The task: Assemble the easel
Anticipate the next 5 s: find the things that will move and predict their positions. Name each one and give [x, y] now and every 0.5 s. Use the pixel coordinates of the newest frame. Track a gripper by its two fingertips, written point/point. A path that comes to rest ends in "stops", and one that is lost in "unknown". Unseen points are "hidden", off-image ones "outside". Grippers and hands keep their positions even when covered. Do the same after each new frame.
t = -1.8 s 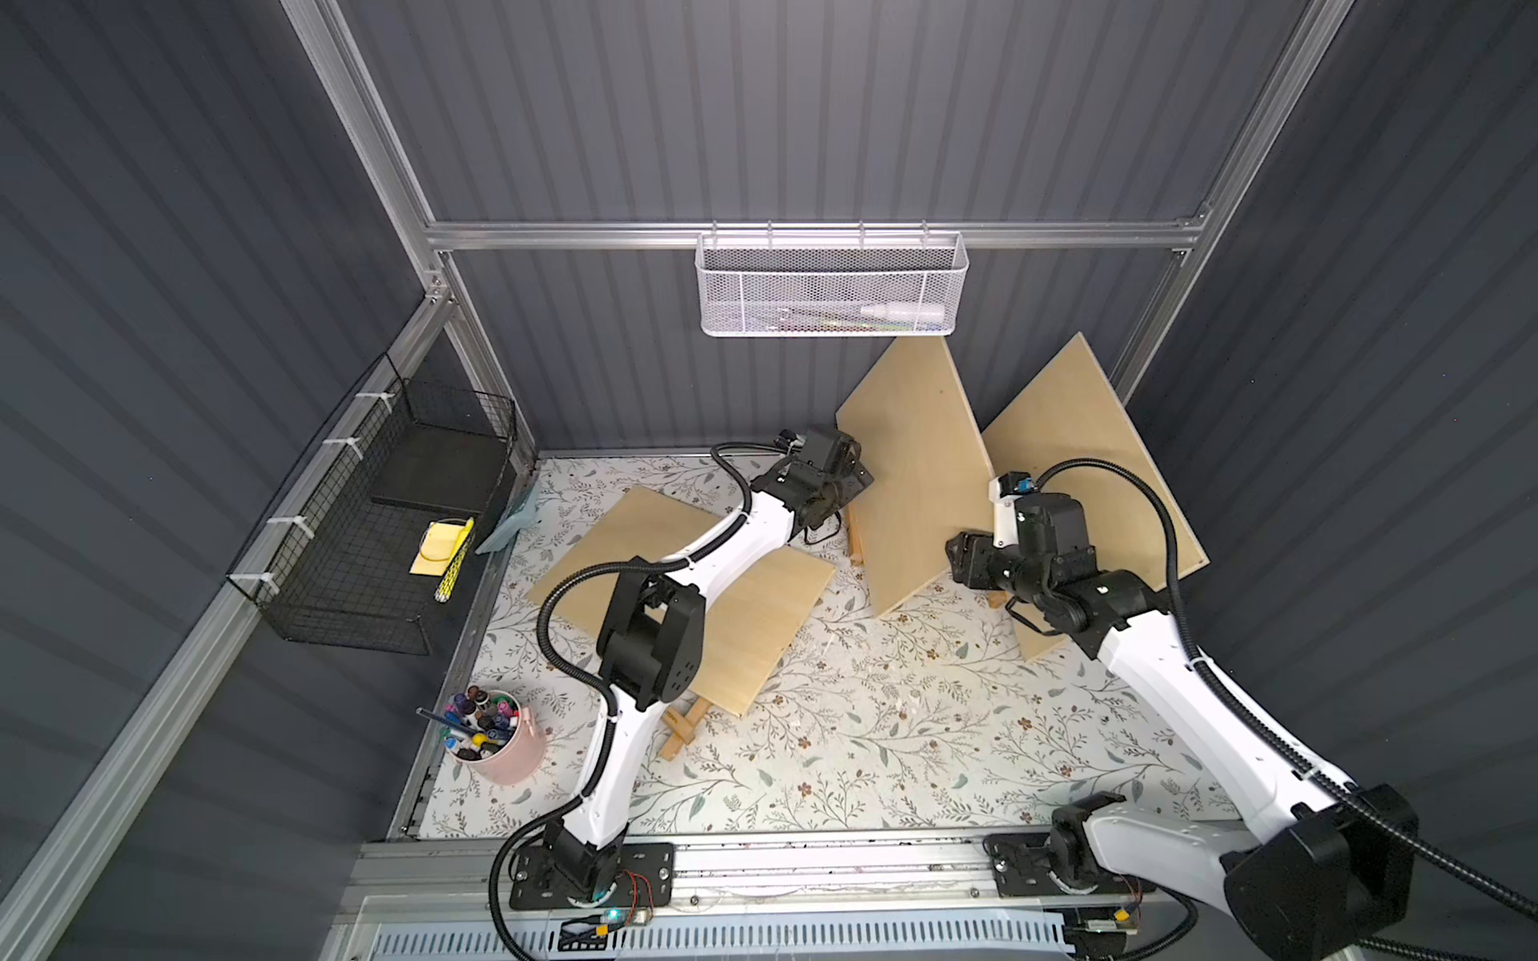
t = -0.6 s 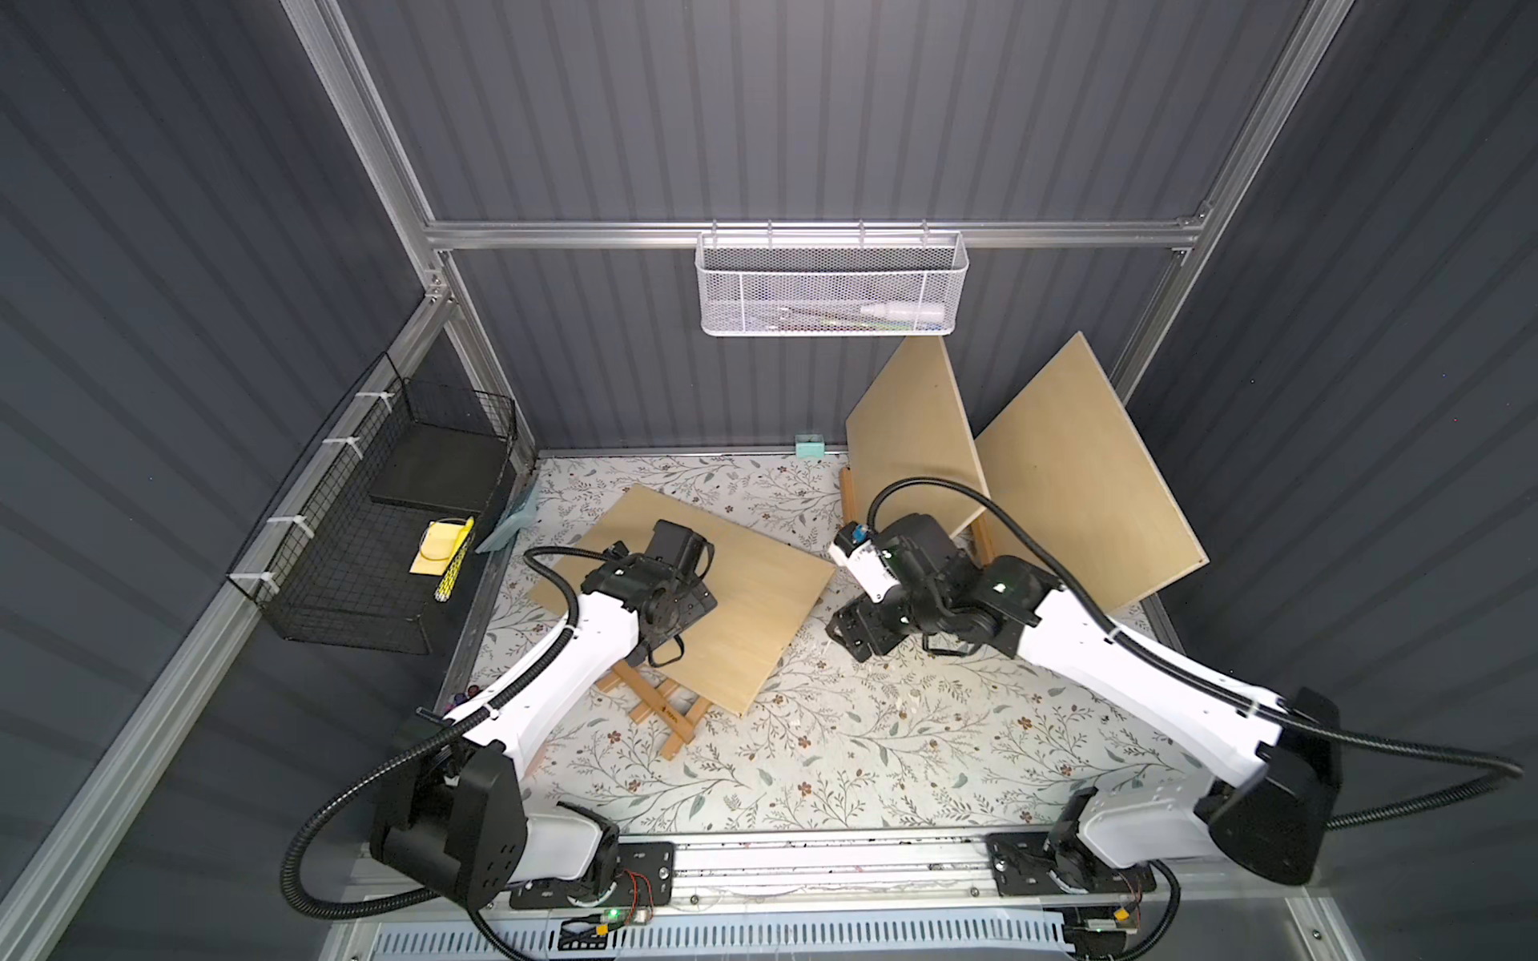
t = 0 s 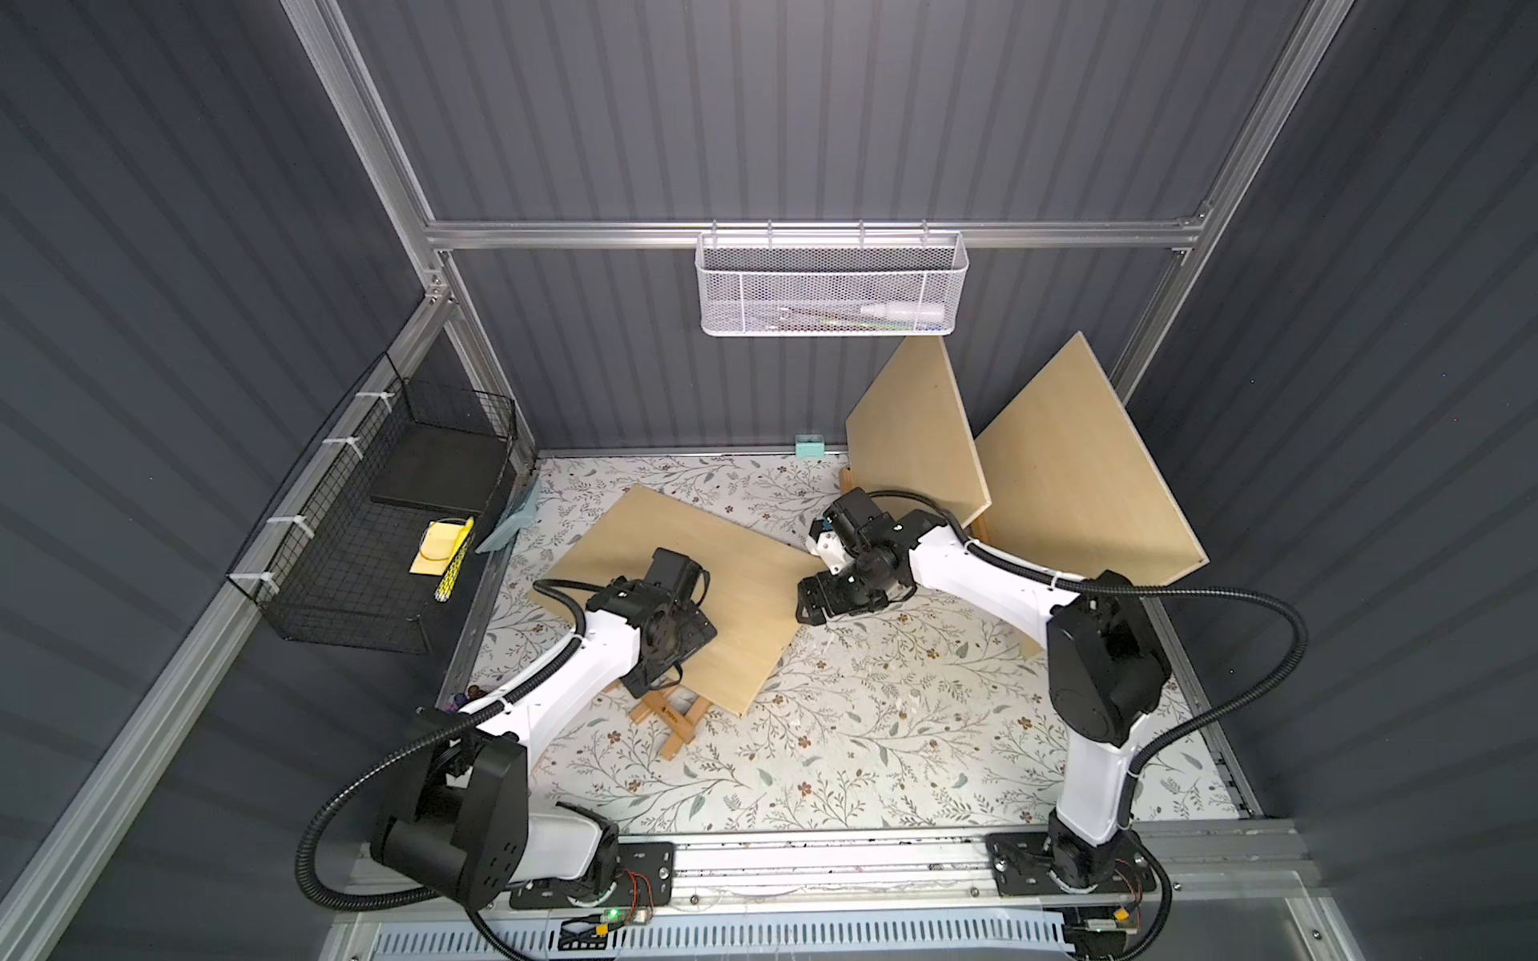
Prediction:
plywood board: [682, 589] [682, 589] [680, 583] [677, 578] [675, 574] [677, 574] [682, 574] [690, 570] [698, 563] stops
robot's left gripper: [646, 674]/[696, 636] [651, 674]/[696, 638] [660, 678]/[701, 641] [667, 668]/[703, 632] [670, 660]/[706, 625] [622, 633]/[668, 595] [578, 679]/[619, 630] [585, 662]/[617, 615] [607, 612]/[632, 573] [614, 625]/[648, 588] [601, 587]/[641, 552]
robot's right gripper: [798, 620]/[840, 609] [779, 615]/[821, 614] [771, 603]/[810, 608] [772, 587]/[798, 594] [758, 533]/[780, 538] [773, 539]/[809, 542] [765, 528]/[802, 524] [755, 560]/[789, 553] [763, 575]/[797, 569] stops

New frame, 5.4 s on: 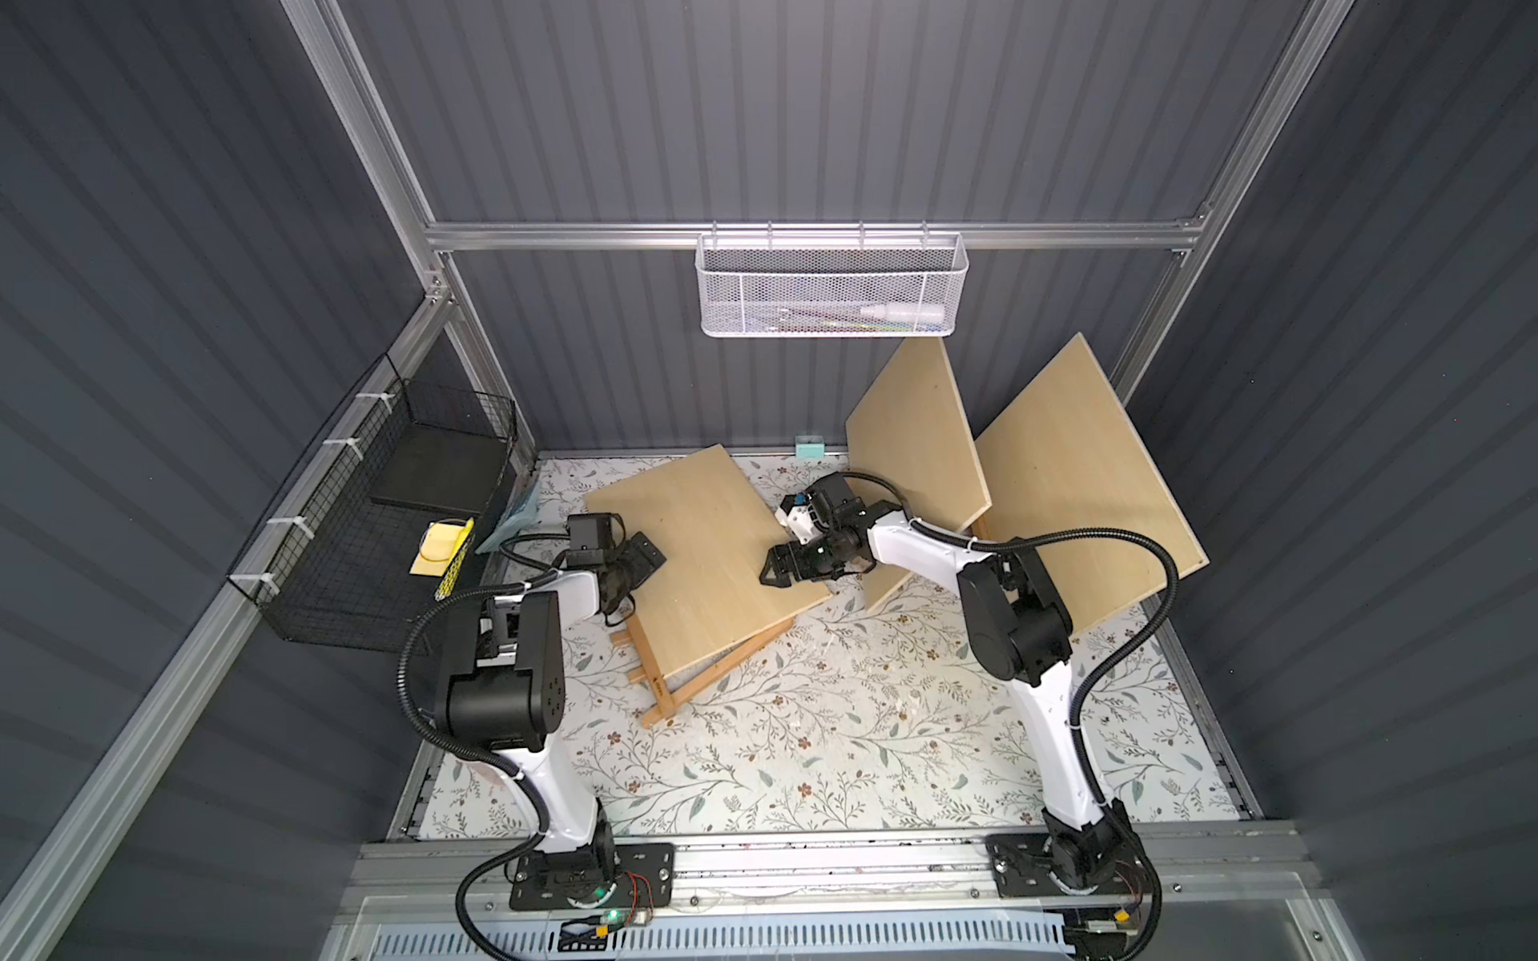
plywood board: [707, 555] [712, 547] [735, 538] [738, 518] [722, 492] [692, 472] [625, 481] [606, 491] stops
small wooden easel: [695, 649] [695, 649] [695, 649] [695, 649] [695, 649] [695, 649] [695, 649] [701, 646] [721, 637] stops
robot's left gripper: [623, 586]/[658, 554] [645, 566]/[662, 546] [659, 505]/[660, 503] [693, 501]/[695, 499] [694, 491]/[696, 488] [634, 439]/[637, 436] [580, 461]/[584, 459] [567, 464]/[571, 462] stops
robot's right gripper: [761, 580]/[796, 574] [766, 575]/[801, 570] [770, 566]/[805, 564] [752, 533]/[790, 523] [812, 544]/[858, 529] [815, 636]/[849, 606] [760, 632]/[802, 623] [747, 632]/[791, 623] [777, 597]/[822, 572] [772, 640]/[817, 631] [741, 613]/[783, 608]

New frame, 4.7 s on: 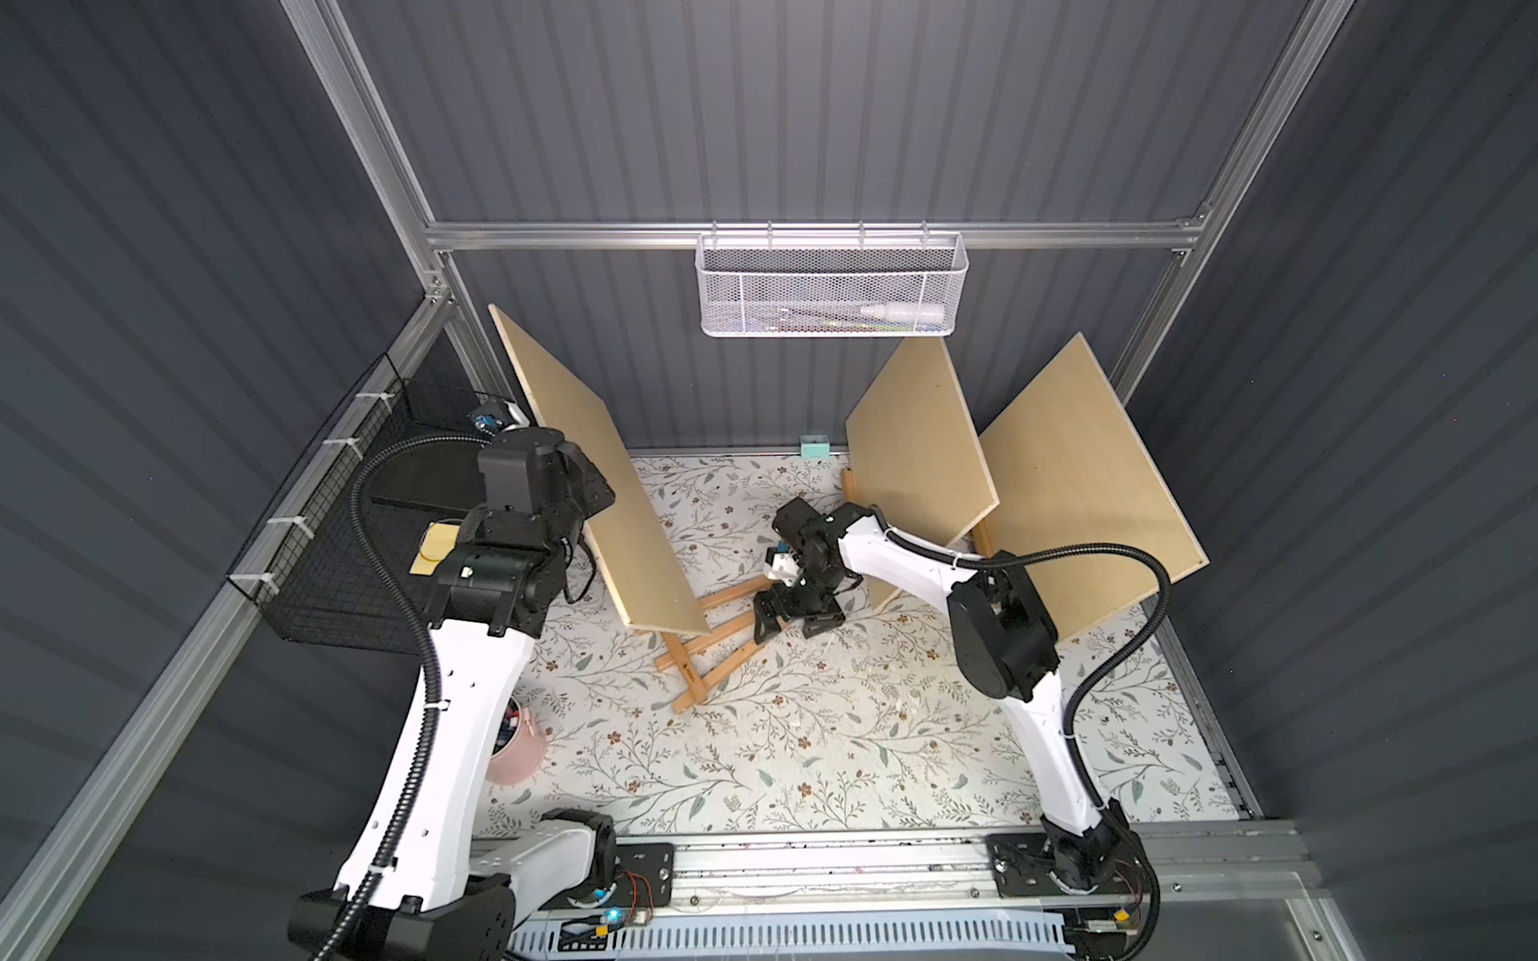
plywood board: [603, 493] [596, 490] [598, 493] [610, 496] [637, 530] [629, 548] [625, 550] [625, 551] [627, 552] stops
small wooden easel: [726, 634] [714, 625] [757, 641] [802, 581] [805, 536] [796, 521] [795, 515] [804, 498] [797, 489] [782, 520] [779, 529]
robot's left gripper: [566, 466]/[570, 464] [559, 468]/[563, 466] [559, 469]/[564, 467] [553, 465]/[557, 463] [600, 495]/[604, 493] [584, 513]/[589, 511] stops
robot's right gripper: [757, 641]/[802, 636] [758, 610]/[793, 601] [783, 601]/[798, 596] [825, 564]/[834, 564] [827, 474]/[837, 474] [818, 470]/[828, 469] [822, 467]/[832, 466] [825, 437]/[834, 436] [816, 436]/[826, 435] [810, 486]/[822, 486] [818, 518]/[849, 519]

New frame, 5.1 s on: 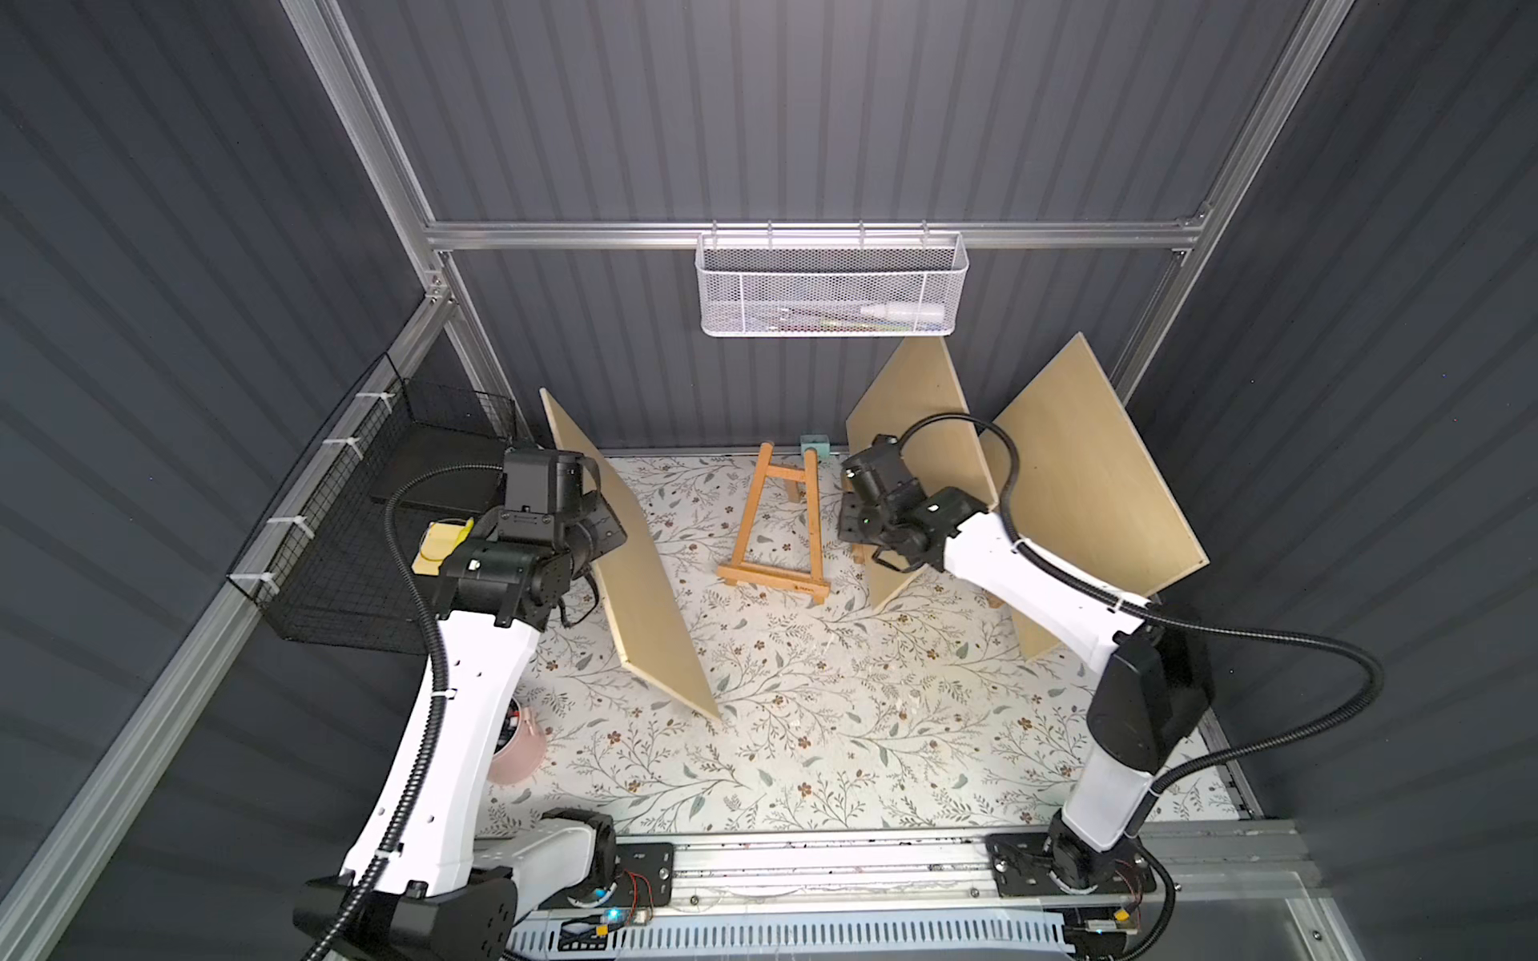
plywood board: [632, 562] [644, 546] [659, 538] [677, 542] [696, 547] [722, 551] [746, 553] [778, 547] [795, 541] stops
small wooden easel: [779, 529] [773, 530] [766, 534] [757, 541] [749, 549] [757, 555] stops
robot's left gripper: [588, 522]/[593, 519] [602, 506]/[606, 503] [594, 497]/[598, 494] [586, 473]/[590, 470] [657, 495]/[661, 493] [700, 505]/[704, 503] [706, 490]/[749, 468] [740, 469]/[784, 446] [747, 464]/[797, 441] [700, 470]/[766, 450] [619, 551]/[682, 540]
robot's right gripper: [844, 515]/[871, 518] [831, 570]/[845, 570] [768, 609]/[782, 606] [798, 555]/[816, 552] [827, 570]/[845, 567] [838, 579]/[856, 575] [847, 576]/[863, 573] [858, 571]/[874, 569] [881, 558]/[904, 554] [986, 526]/[1031, 526] [955, 628]/[1017, 616]

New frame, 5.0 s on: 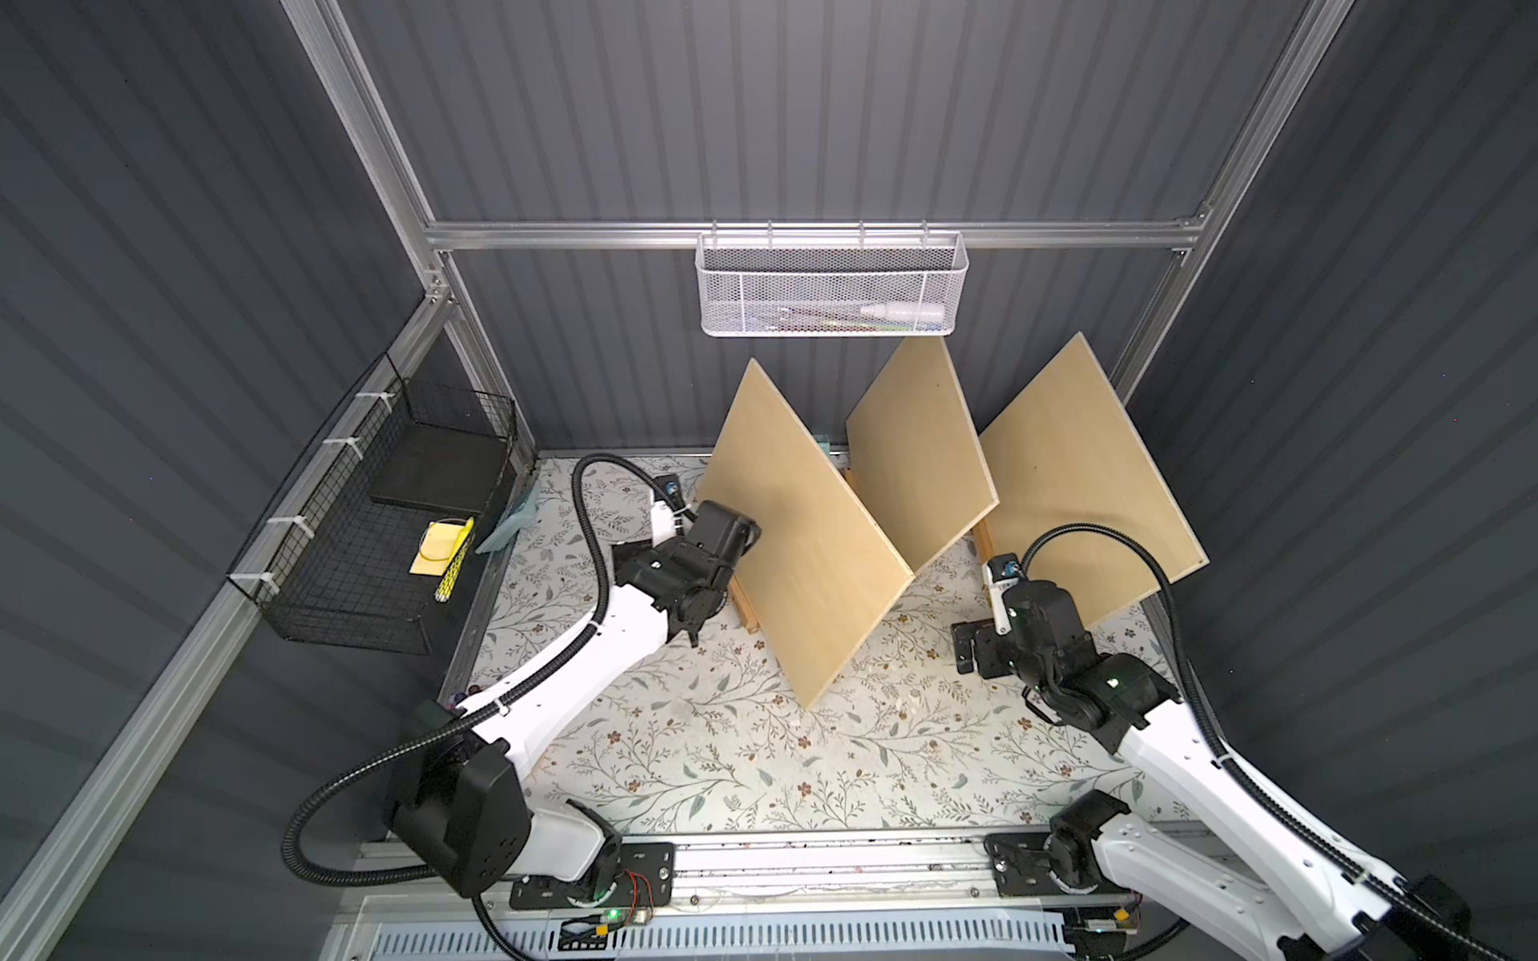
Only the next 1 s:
robot's left gripper: [619, 551]/[682, 540] [550, 591]/[605, 569] [570, 595]/[624, 582]
robot's right gripper: [955, 628]/[1017, 616] [974, 588]/[1035, 586] [965, 582]/[1022, 576]

